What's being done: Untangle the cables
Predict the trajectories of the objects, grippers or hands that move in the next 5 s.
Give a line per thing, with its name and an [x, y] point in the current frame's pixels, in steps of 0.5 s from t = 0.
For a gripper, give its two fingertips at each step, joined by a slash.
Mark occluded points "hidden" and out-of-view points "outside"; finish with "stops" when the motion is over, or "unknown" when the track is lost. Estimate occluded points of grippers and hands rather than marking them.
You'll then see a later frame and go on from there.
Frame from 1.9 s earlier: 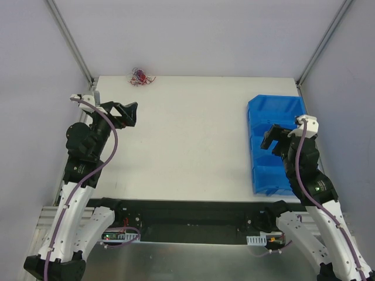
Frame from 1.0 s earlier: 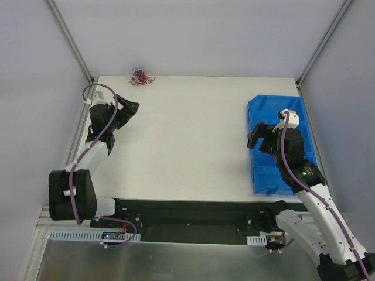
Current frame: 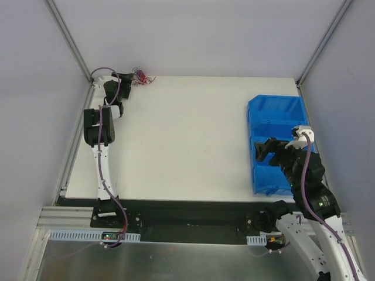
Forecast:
tangle of red and purple cables: [141, 77] [143, 78] [158, 113] [175, 151] [182, 169] [182, 169] [182, 169] [182, 169] [183, 167] [188, 162] [188, 163]
white cable: [139, 78] [142, 79] [157, 114] [173, 153] [180, 172] [179, 174] [179, 174] [179, 174] [177, 170] [173, 156] [171, 158]
white cable: [141, 77] [143, 78] [158, 113] [175, 153] [182, 172] [182, 173] [182, 173] [182, 173] [183, 170] [187, 165] [187, 167]
white cable: [141, 77] [143, 78] [158, 113] [175, 152] [182, 171] [182, 172] [182, 172] [182, 172] [183, 169] [188, 164] [188, 166]
red cable: [142, 78] [144, 78] [158, 113] [175, 151] [182, 167] [182, 167] [182, 167] [182, 167] [183, 165] [186, 161] [186, 161]
robot's left gripper: [129, 86]/[133, 74] [134, 80]/[134, 80] [145, 103]/[145, 103] [170, 149]/[170, 149] [168, 163]/[174, 161] [166, 173]/[172, 170] [169, 172]/[174, 170] [172, 170]/[174, 169] [173, 164]/[174, 164] [138, 137]/[139, 138] [152, 133]/[152, 133]
robot's right gripper: [256, 143]/[277, 143] [246, 149]/[266, 149] [230, 154]/[248, 156] [198, 161]/[216, 158] [192, 168]/[208, 163] [185, 167]/[195, 164] [181, 174]/[188, 171] [180, 174]/[188, 171] [185, 172]/[190, 170] [195, 168]/[197, 168] [192, 164]/[206, 158]

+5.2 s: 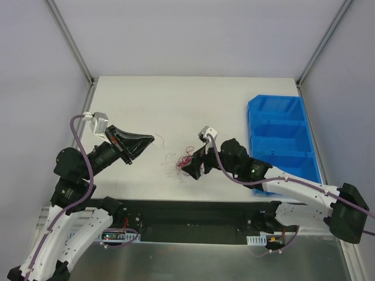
white cable: [171, 158] [171, 158] [174, 156] [185, 144] [201, 130] [222, 119] [243, 116] [270, 138] [286, 162] [279, 176] [278, 181]
robot's left gripper: [154, 136]/[154, 136] [153, 137]/[153, 138] [156, 134]/[164, 141] [170, 150]/[177, 156] [191, 166]/[200, 171] [176, 161]/[188, 161] [162, 150]/[177, 152] [153, 114]/[173, 124] [153, 121]/[173, 135] [152, 123]/[171, 137] [156, 125]/[174, 139]
robot's right gripper: [182, 167]/[193, 154] [168, 167]/[175, 152] [176, 153]/[176, 153] [189, 135]/[189, 135] [195, 122]/[195, 122] [255, 97]/[255, 97] [247, 103]/[247, 103] [282, 121]/[282, 121] [311, 146]/[311, 146] [293, 165]/[293, 165] [290, 177]/[290, 177]

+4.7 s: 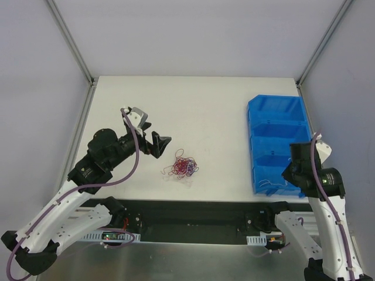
white cable: [185, 171] [185, 171] [185, 171] [185, 171] [185, 171] [186, 170] [192, 162] [203, 148] [243, 108] [239, 120] [281, 150]
robot's left gripper: [152, 123]/[171, 137] [158, 127]/[176, 140] [163, 129]/[179, 142] [172, 136]/[183, 145] [174, 140]/[184, 147] [176, 144]/[188, 153] [180, 160]/[192, 165] [175, 160]/[186, 166] [170, 158]/[181, 165] [161, 132]/[179, 142] [164, 109]/[184, 121]
robot's right gripper: [291, 175]/[291, 175] [288, 172]/[289, 173] [260, 159]/[273, 165] [195, 174]/[205, 171] [184, 183]/[193, 179] [190, 183]/[190, 183] [196, 173]/[196, 173] [232, 115]/[232, 115] [276, 63]/[276, 63] [251, 115]/[251, 115] [300, 140]/[300, 140]

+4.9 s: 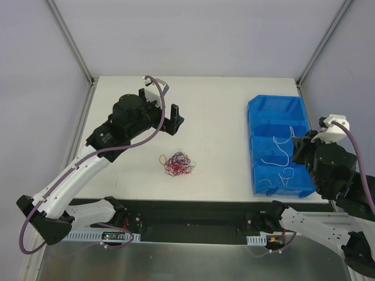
tangle of red and purple cables: [178, 164] [178, 164] [178, 164] [178, 164] [178, 164] [178, 164] [178, 164] [178, 164] [181, 164] [184, 162] [181, 156]
white cable: [280, 148] [287, 162] [275, 175] stops
white cable: [182, 162] [182, 162] [182, 162] [182, 162] [182, 162] [182, 162] [182, 162] [183, 162] [188, 162] [198, 153] [217, 135]
red cable: [178, 166] [178, 166] [178, 166] [178, 166] [178, 166] [178, 166] [178, 166] [178, 166] [181, 167] [185, 164] [182, 159]
robot's left gripper: [163, 107]/[184, 119] [163, 121]/[182, 133] [166, 121]/[184, 135] [168, 123]/[186, 137] [170, 125]/[187, 139] [164, 122]/[182, 134] [163, 122]/[182, 134] [165, 123]/[183, 135] [174, 134]/[191, 146] [184, 158]/[198, 167] [171, 149]/[185, 156]
robot's right gripper: [295, 137]/[295, 137] [303, 152]/[303, 152] [292, 179]/[292, 179] [274, 169]/[284, 176] [216, 161]/[226, 161] [185, 173]/[188, 172] [189, 170]/[194, 169] [192, 171]/[194, 170] [199, 166]/[199, 166] [205, 158]/[205, 158] [238, 111]/[238, 111]

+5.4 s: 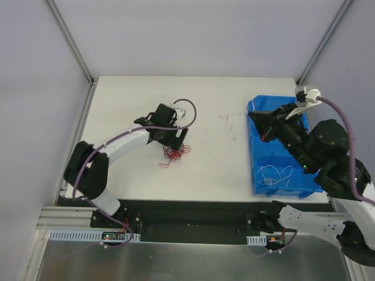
white cable: [236, 116] [216, 140] [205, 142] [204, 144] [220, 145] [246, 151] [275, 163] [278, 171] [281, 176] stops
robot's left gripper: [165, 140]/[181, 148] [180, 125]/[192, 142] [196, 140]/[200, 159] [199, 151]/[199, 152] [202, 156]/[202, 156] [194, 141]/[200, 158] [188, 134]/[198, 152] [185, 132]/[196, 149] [177, 128]/[191, 142] [154, 124]/[170, 128] [151, 122]/[169, 127]
robot's right gripper: [250, 111]/[250, 111] [232, 136]/[232, 136] [214, 138]/[214, 138] [208, 136]/[208, 136] [232, 133]/[232, 133] [269, 136]/[269, 136] [296, 165]/[296, 165] [297, 170]/[298, 171] [260, 160]/[270, 164] [183, 161]/[194, 158] [172, 154]/[176, 153]

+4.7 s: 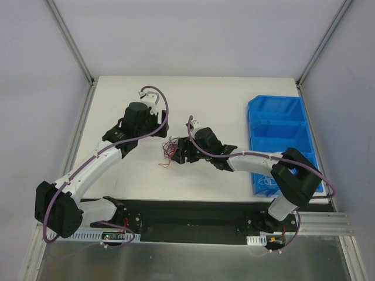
tangle of red and purple cables: [174, 150] [174, 150] [185, 158] [190, 166] [205, 173] [212, 175] [209, 175] [193, 155] [171, 140] [140, 139] [133, 140]
red cable: [177, 153] [176, 153] [190, 156] [197, 160] [215, 156] [221, 151] [217, 151] [204, 124] [200, 105] [202, 102] [257, 111]
robot's left gripper: [151, 122]/[168, 127] [158, 125]/[174, 130] [186, 142]/[195, 145] [191, 159]/[199, 162] [180, 149]/[189, 152] [179, 123]/[191, 131] [210, 135]/[216, 152] [196, 136]/[201, 137] [159, 133]/[164, 132] [133, 129]/[138, 127] [121, 133]/[128, 130]
robot's right gripper: [172, 158]/[183, 155] [177, 153]/[177, 153] [193, 147]/[193, 147] [202, 121]/[202, 121] [237, 69]/[237, 69] [219, 87]/[219, 87] [216, 83]/[216, 83] [227, 65]/[227, 65] [259, 44]/[259, 44] [280, 48]/[280, 48] [311, 46]/[311, 46]

